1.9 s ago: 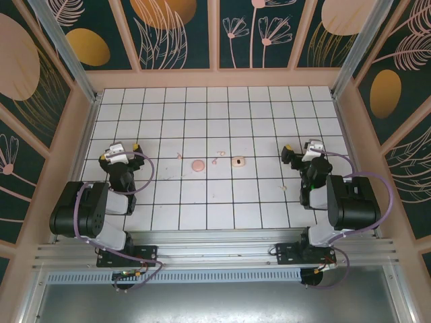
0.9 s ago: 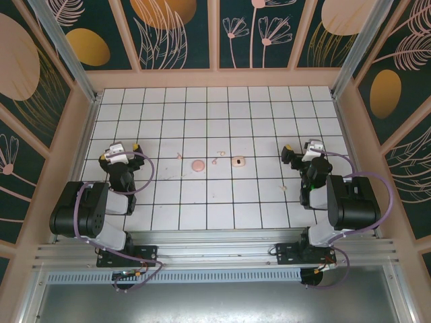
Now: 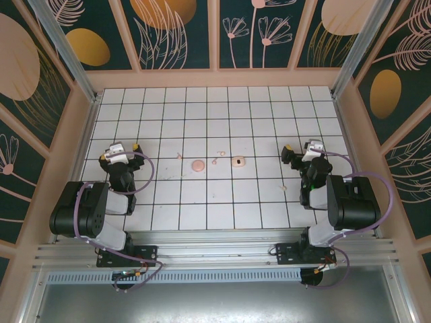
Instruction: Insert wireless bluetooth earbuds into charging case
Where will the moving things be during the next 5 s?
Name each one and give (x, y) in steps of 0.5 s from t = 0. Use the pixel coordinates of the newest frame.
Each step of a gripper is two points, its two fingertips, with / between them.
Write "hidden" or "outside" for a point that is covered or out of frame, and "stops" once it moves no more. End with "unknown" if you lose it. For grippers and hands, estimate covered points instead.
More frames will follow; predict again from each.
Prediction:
cream earbud charging case: (238, 161) (238, 161) (238, 161) (238, 161) (238, 161) (238, 161) (238, 160) hidden (218, 131) (211, 135) (207, 137)
robot's left gripper: (109, 152)/(133, 144) (108, 134)/(127, 127) (141, 128)/(157, 124) (148, 140)/(164, 137) (148, 139)/(164, 136) (148, 140)/(164, 137) (159, 134)/(172, 133) (189, 135)/(199, 141) (200, 136)/(209, 146) (202, 134)/(212, 145) (203, 132)/(212, 141)
robot's right gripper: (288, 145)/(311, 145) (293, 123)/(317, 126) (242, 132)/(260, 130) (229, 155)/(245, 153) (228, 159)/(243, 157) (230, 162)/(242, 159) (231, 154)/(242, 152) (219, 131)/(227, 131) (215, 127)/(220, 128) (208, 132)/(212, 132) (205, 134)/(209, 135)

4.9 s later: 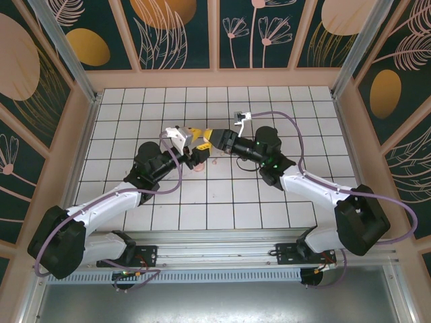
cream earbud charging case: (207, 137) (207, 137) (213, 140) (219, 146) (222, 153) (223, 154) (225, 155) (224, 159) (218, 163) (215, 165) (214, 164)
robot's left gripper: (203, 132)/(212, 142) (206, 134)/(211, 139) (210, 136)/(214, 140) (219, 146)/(220, 151) (220, 153)/(221, 158) (220, 153)/(220, 158) (218, 149)/(221, 162) (212, 152)/(215, 166) (213, 155)/(216, 170) (216, 159)/(217, 170) (216, 162)/(217, 168)
robot's right gripper: (205, 134)/(209, 134) (205, 134)/(209, 135) (212, 135)/(221, 130) (233, 148)/(240, 131) (228, 159)/(227, 141) (226, 161)/(224, 150) (227, 156)/(226, 151) (228, 160)/(228, 155) (222, 166)/(222, 162) stops

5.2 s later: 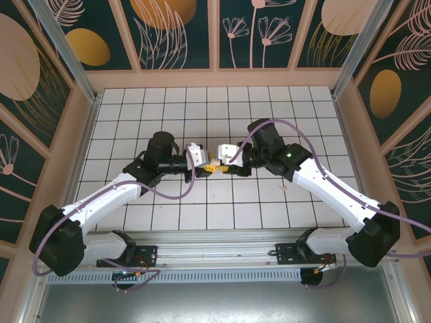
robot's right gripper: (219, 166)/(218, 157) (221, 157)/(222, 148) (223, 152)/(224, 143) (241, 143)/(246, 135) (270, 163)/(279, 166) (271, 190)/(279, 195) (275, 186)/(283, 191) (275, 173)/(283, 178) (272, 178)/(280, 182) (272, 188)/(280, 193) (276, 183)/(284, 188)

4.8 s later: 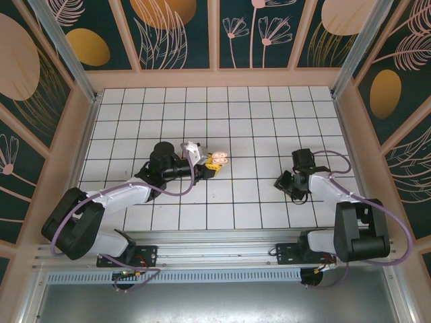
robot's right gripper: (276, 185)/(284, 190) (274, 175)/(282, 180) (272, 168)/(280, 173) (272, 167)/(280, 172) (271, 170)/(279, 175) (269, 171)/(277, 176) (265, 174)/(273, 178) (271, 171)/(279, 174) (274, 180)/(280, 183) stops

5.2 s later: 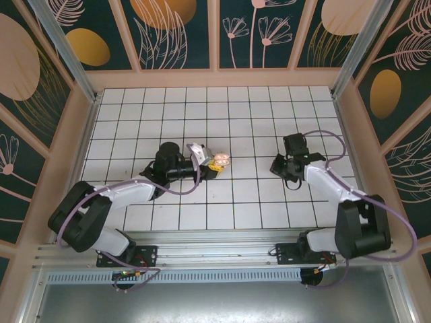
cream earbud charging case: (222, 159) (231, 161) (232, 159) (232, 159) (232, 159) (232, 158) (232, 155) (232, 154) (228, 151) (218, 147) (206, 144)
cream wireless earbud: hidden hidden hidden (236, 156) (234, 157) (234, 158) (232, 162) (214, 202) (209, 207) stops
robot's left gripper: (222, 163)/(224, 168) (232, 165)/(233, 169) (233, 163)/(234, 167) (234, 162)/(235, 166) (234, 162)/(235, 166) (234, 161)/(235, 165) (233, 159)/(234, 163) (233, 158)/(234, 162) (229, 154)/(231, 158) (224, 150)/(226, 153) (211, 141)/(213, 143)
robot's right gripper: (273, 168)/(277, 170) (253, 150)/(257, 150) (241, 152)/(244, 151) (237, 155)/(241, 153) (234, 157)/(238, 155) (234, 157)/(238, 154) (233, 160)/(238, 157) (234, 160)/(242, 156) (238, 165)/(245, 162) (244, 168)/(252, 168) (238, 167)/(246, 168)

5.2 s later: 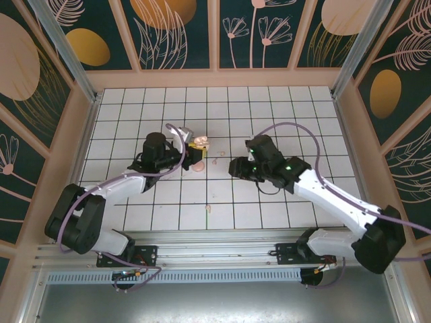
cream earbud charging case: (201, 143) (192, 146) (183, 149) (175, 152) (175, 152) (176, 151) (177, 150) (178, 149) (178, 149) (179, 147) (181, 145)
robot's left gripper: (203, 147)/(206, 149) (185, 156)/(188, 157) (177, 157)/(181, 158) (177, 157)/(181, 157) (177, 156)/(181, 157) (178, 157)/(181, 157) (180, 157)/(183, 158) (180, 154)/(183, 155) (181, 155)/(184, 156) (181, 151)/(184, 153) (186, 148)/(189, 151)
robot's right gripper: (229, 168)/(237, 169) (214, 194)/(222, 194) (201, 203)/(209, 202) (201, 207)/(208, 206) (203, 208)/(209, 206) (204, 207)/(209, 205) (204, 194)/(209, 193) (209, 176)/(214, 175) (213, 172)/(217, 171) (217, 166)/(221, 166) (220, 154)/(224, 154)

